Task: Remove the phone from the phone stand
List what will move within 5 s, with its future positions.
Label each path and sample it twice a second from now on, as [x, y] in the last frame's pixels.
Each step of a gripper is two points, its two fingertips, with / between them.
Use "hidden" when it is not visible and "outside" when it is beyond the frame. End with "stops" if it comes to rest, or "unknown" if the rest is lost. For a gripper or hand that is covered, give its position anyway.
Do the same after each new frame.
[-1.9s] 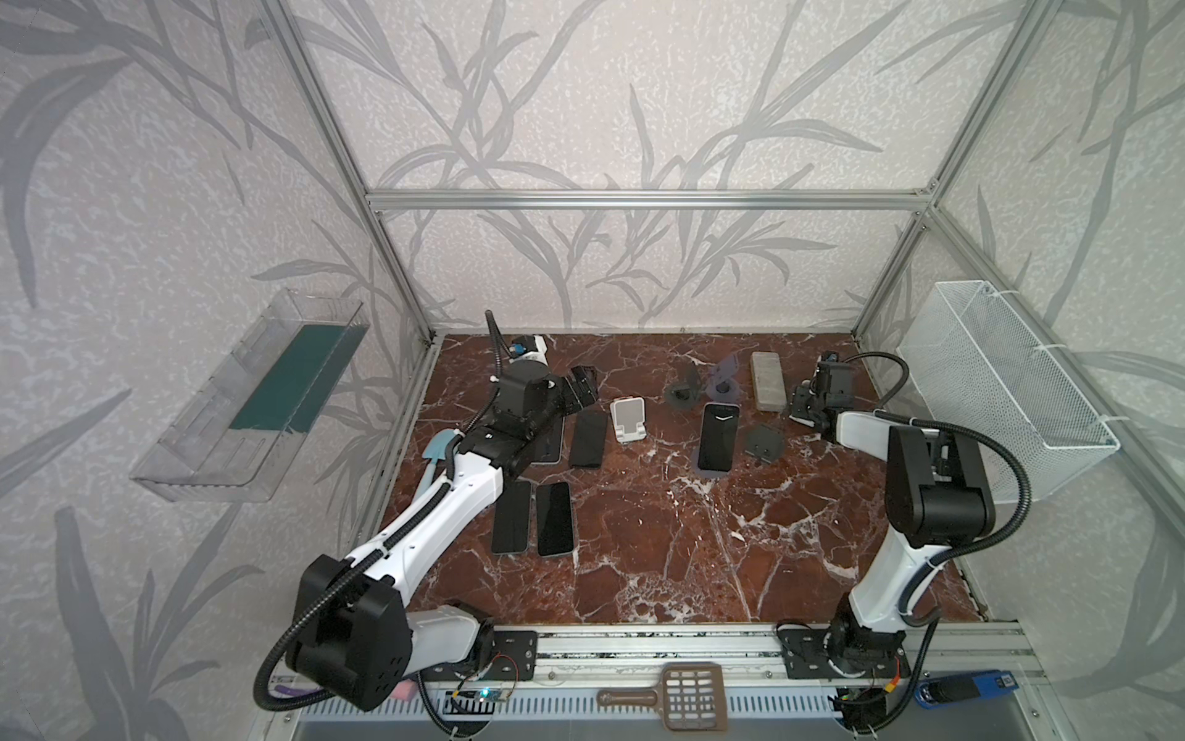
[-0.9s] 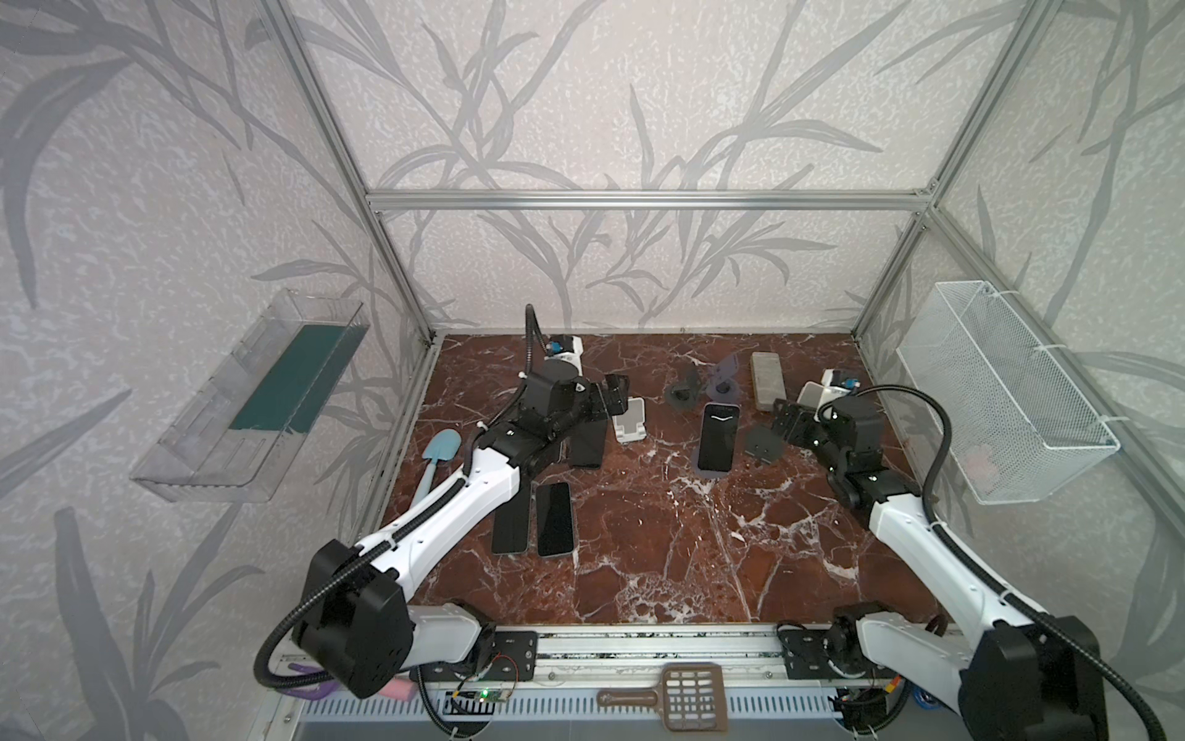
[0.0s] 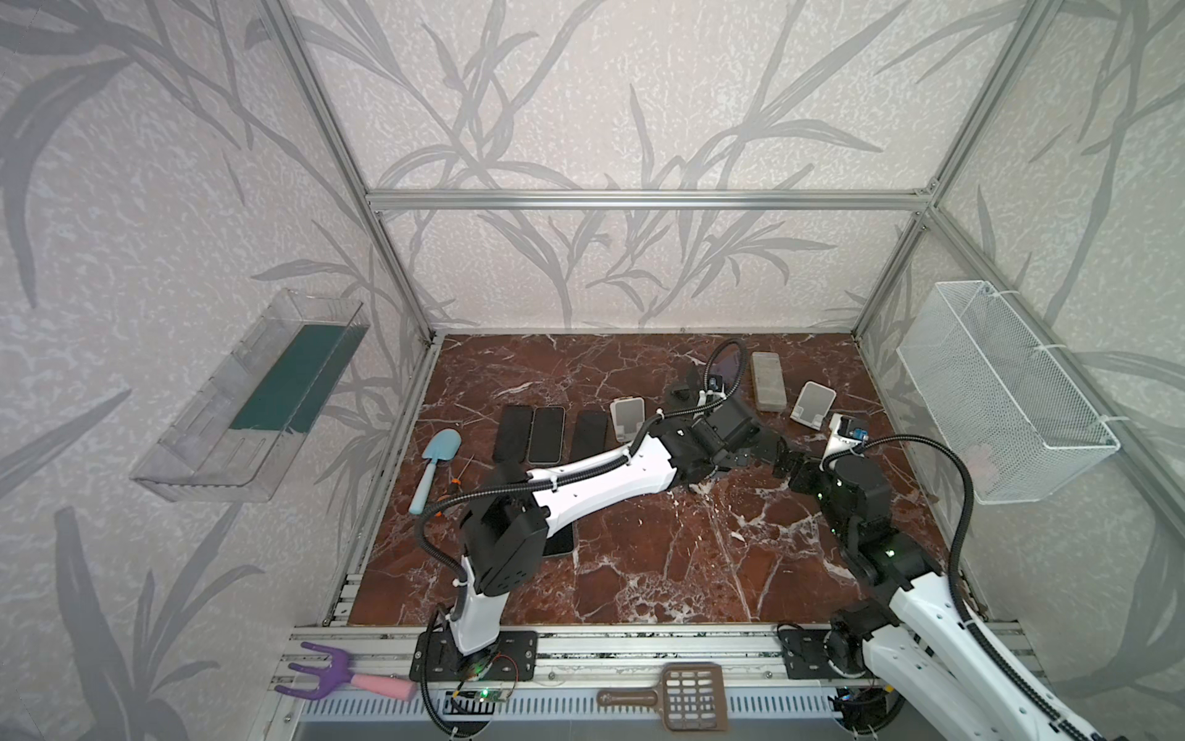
black smartphone: [718, 437] [718, 437] [718, 437] [718, 437] [718, 437] [718, 437] [718, 437] hidden [644, 459] [626, 488] [605, 519]
left gripper: [748, 458]/[722, 435] [744, 455]/[716, 438] [741, 453]/[710, 440] [737, 450]/[704, 443] [737, 450]/[704, 443] [737, 450]/[704, 443] [736, 449]/[704, 441] [729, 447]/[696, 439] [676, 464]/[641, 457] [645, 493]/[609, 487] [625, 519]/[587, 515]

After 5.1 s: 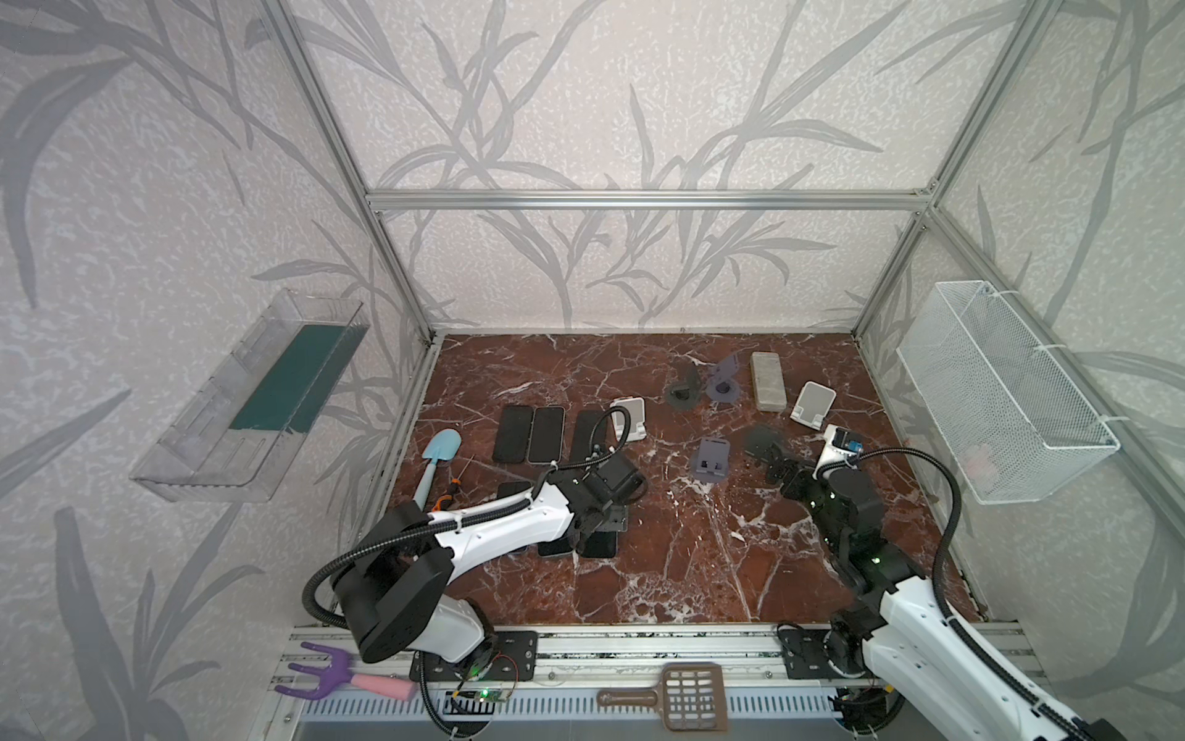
left gripper: [622, 521]/[583, 517] [622, 521]/[583, 517] [623, 517]/[584, 514] [622, 515]/[581, 511] [622, 515]/[576, 511] [629, 495]/[583, 491] [600, 456]/[530, 433] [562, 438]/[496, 427] [528, 449]/[469, 448] [518, 433]/[461, 433] [520, 435]/[463, 435]
right gripper: [767, 476]/[778, 448] [764, 476]/[775, 448] [763, 476]/[774, 448] [763, 476]/[774, 448] [763, 476]/[774, 448] [759, 478]/[772, 450] [763, 451]/[804, 434] [765, 445]/[819, 436] [761, 452]/[814, 443] [759, 458]/[807, 446] [754, 443]/[794, 432]

